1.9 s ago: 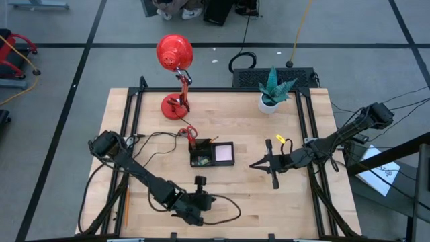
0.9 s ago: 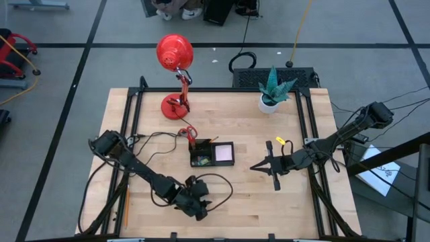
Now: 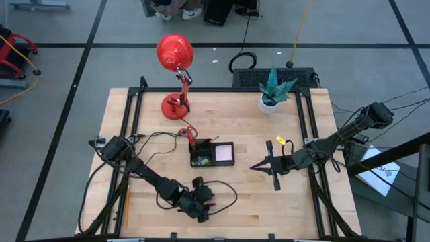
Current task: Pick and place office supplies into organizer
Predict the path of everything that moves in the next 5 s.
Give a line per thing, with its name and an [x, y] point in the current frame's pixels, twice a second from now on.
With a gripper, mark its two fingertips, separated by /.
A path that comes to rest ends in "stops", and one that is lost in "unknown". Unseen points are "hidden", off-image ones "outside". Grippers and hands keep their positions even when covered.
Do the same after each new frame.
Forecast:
robot's left gripper: [212, 194]/[214, 203] [212, 192]/[213, 199] [213, 196]/[214, 199] [214, 197]/[214, 199] [206, 168]/[206, 170] [204, 159]/[205, 161] [204, 157]/[206, 163] [214, 162]/[215, 169] [206, 179]/[206, 179] [199, 170]/[199, 170] [205, 175]/[205, 176]

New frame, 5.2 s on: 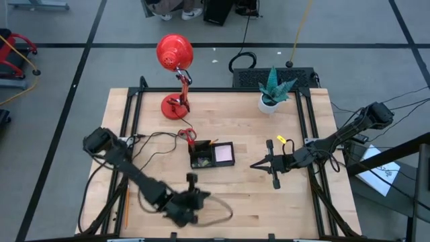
robot's left gripper: [211, 190]/[211, 190] [206, 195]/[206, 195] [215, 189]/[215, 190] [190, 180]/[190, 180] [178, 163]/[178, 163] [165, 151]/[165, 151] [175, 147]/[175, 147] [163, 147]/[163, 147] [163, 150]/[163, 150] [162, 152]/[162, 152] [162, 148]/[162, 148]
robot's right gripper: [250, 166]/[250, 166] [251, 166]/[251, 166] [256, 155]/[256, 155] [259, 152]/[259, 152] [258, 155]/[258, 155] [263, 147]/[263, 147] [269, 150]/[269, 150] [269, 148]/[269, 148] [266, 146]/[266, 146] [267, 151]/[267, 151] [265, 145]/[265, 145]

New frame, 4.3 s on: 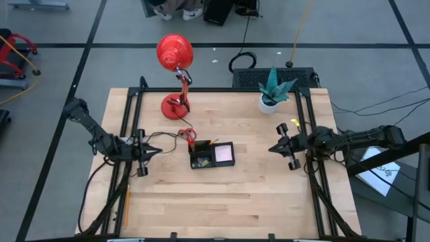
robot's left gripper: [163, 151]/[163, 151] [163, 150]/[163, 150] [162, 150]/[162, 150] [162, 153]/[162, 153] [162, 149]/[162, 150] [167, 147]/[167, 148] [172, 150]/[172, 150] stops

